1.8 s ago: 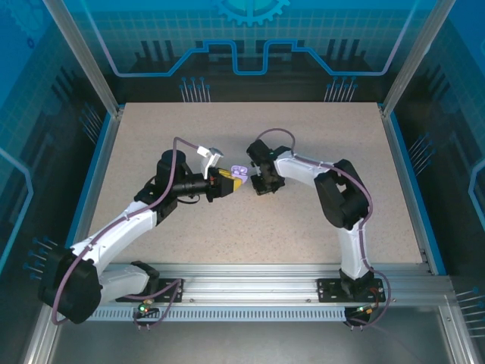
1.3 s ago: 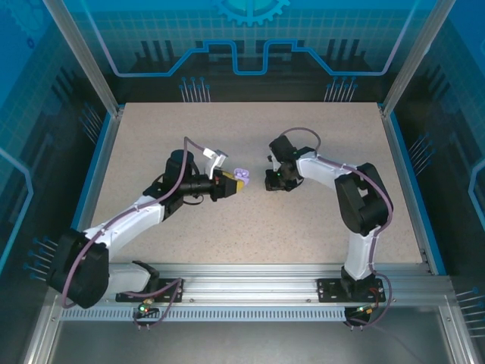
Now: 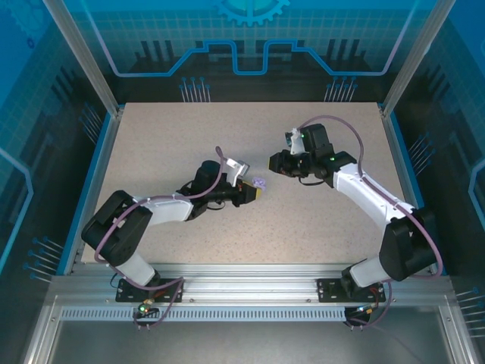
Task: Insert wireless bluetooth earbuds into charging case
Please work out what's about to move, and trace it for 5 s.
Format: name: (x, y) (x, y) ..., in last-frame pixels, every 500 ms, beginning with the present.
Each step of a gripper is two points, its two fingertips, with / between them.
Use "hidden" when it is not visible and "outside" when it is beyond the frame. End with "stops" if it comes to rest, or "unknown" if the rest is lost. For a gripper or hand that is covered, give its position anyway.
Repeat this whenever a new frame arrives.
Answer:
lavender charging case: (258, 184) (258, 179) (257, 173) (256, 169) (255, 168) (255, 168) (254, 167) stops
robot's left gripper: (258, 187)/(261, 189) (259, 176)/(261, 179) (258, 173)/(261, 176) (256, 171)/(259, 174) (255, 170)/(258, 173) (255, 170)/(258, 173) (254, 168)/(257, 171) stops
robot's right gripper: (269, 164)/(273, 165) (264, 161)/(267, 163) (260, 160)/(263, 162) (258, 161)/(261, 162) (258, 161)/(262, 162) (259, 160)/(262, 161) (259, 159)/(261, 160) stops

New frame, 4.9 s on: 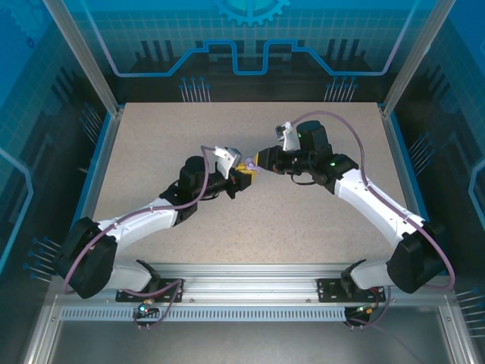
lavender charging case: (252, 165) (252, 164) (252, 164) (254, 163) (260, 164) (265, 163) (266, 164) (268, 165) (267, 164) (267, 165) (268, 168)
lavender earbud: (254, 165) (254, 164) (254, 164) (257, 163) (263, 163) (269, 162) (270, 164) (271, 165) stops
robot's left gripper: (251, 167)/(255, 171) (252, 167)/(256, 171) (252, 167)/(256, 170) (251, 165)/(255, 168) (259, 166)/(261, 170) (264, 164)/(266, 169) (266, 165)/(268, 169) (267, 167)/(268, 171) (267, 167)/(269, 171) stops
robot's right gripper: (255, 159)/(258, 160) (254, 159)/(259, 161) (254, 158)/(261, 161) (261, 157)/(272, 160) (283, 154)/(295, 158) (271, 166)/(282, 168) (269, 166)/(280, 167) (271, 164)/(283, 165) (276, 160)/(287, 160) stops

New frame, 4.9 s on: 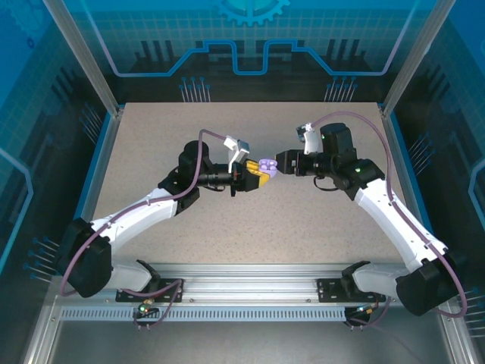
lavender charging case: (268, 168) (268, 170) (268, 172) (268, 174) (266, 184) (261, 191) stops
robot's left gripper: (267, 170)/(269, 175) (267, 173)/(268, 177) (267, 174)/(269, 178) (266, 177)/(269, 178) (264, 188)/(268, 188) (262, 193)/(266, 193) (254, 193)/(265, 193) (239, 187)/(255, 189) (197, 170)/(220, 171) (166, 172)/(193, 172) (160, 173)/(186, 174)
robot's right gripper: (275, 158)/(286, 159) (274, 159)/(284, 160) (272, 157)/(281, 158) (288, 163)/(301, 165) (292, 167)/(306, 169) (293, 168)/(306, 170) (293, 168)/(307, 170) (301, 173)/(317, 175) (323, 176)/(345, 180) (330, 176)/(353, 180) (328, 170)/(351, 172)

